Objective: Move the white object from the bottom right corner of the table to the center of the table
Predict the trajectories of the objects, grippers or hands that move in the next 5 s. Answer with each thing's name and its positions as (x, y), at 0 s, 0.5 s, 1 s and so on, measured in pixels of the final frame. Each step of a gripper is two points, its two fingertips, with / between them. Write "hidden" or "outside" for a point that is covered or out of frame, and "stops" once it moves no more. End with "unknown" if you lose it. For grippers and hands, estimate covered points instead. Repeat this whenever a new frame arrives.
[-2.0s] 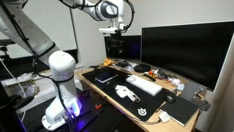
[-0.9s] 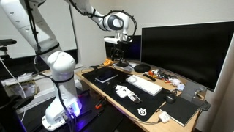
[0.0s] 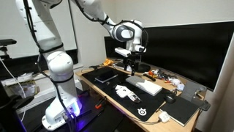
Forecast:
gripper: (133, 75)/(126, 70) (139, 83)/(130, 78) (141, 86)/(130, 81) (140, 87)/(130, 82) (144, 94)/(134, 88) (149, 103)/(137, 95) (158, 111)/(147, 102) (166, 117)/(153, 106) (168, 119)/(155, 108) (169, 122)/(156, 111) (169, 125)/(156, 112)

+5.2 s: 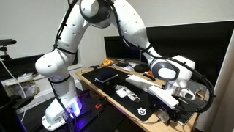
white charger with cable: (163, 117) (163, 116) (163, 116) (163, 111) (161, 101) (156, 88) (151, 75) (149, 71) (148, 70) (147, 70) (137, 59)
gripper: (169, 123)/(156, 111) (168, 123)/(156, 112) (164, 122)/(157, 116) (166, 120)/(158, 114) (164, 108)/(156, 103) (156, 91)/(149, 87) (154, 78)/(147, 75) (153, 76)/(146, 74) (154, 76)/(147, 74) (151, 74)/(144, 73) (141, 61)/(135, 61)

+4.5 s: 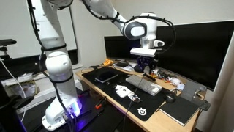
white charger with cable: (147, 70) (136, 58) (127, 52) (119, 49) (119, 54) (120, 58) (121, 62) (121, 64) (121, 66) (120, 68) (122, 71)
gripper: (150, 74)/(144, 72) (140, 60)/(134, 60) (129, 52)/(124, 52) (122, 51)/(117, 51) (121, 56)/(117, 55) (122, 62)/(119, 61) (123, 64)/(120, 64) (124, 66)/(120, 65) (124, 66)/(120, 66) (122, 70)/(119, 69) (124, 73)/(120, 72)

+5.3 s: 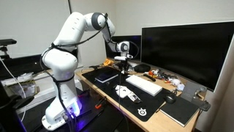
gripper: (125, 74)/(121, 73) (125, 74)/(122, 74) (125, 74)/(122, 74) (125, 74)/(122, 74) (127, 74)/(121, 73) (127, 72)/(121, 71) (126, 68)/(120, 67) (125, 66)/(118, 65) (122, 65)/(115, 65) (120, 68)/(112, 68) (118, 72)/(110, 71)

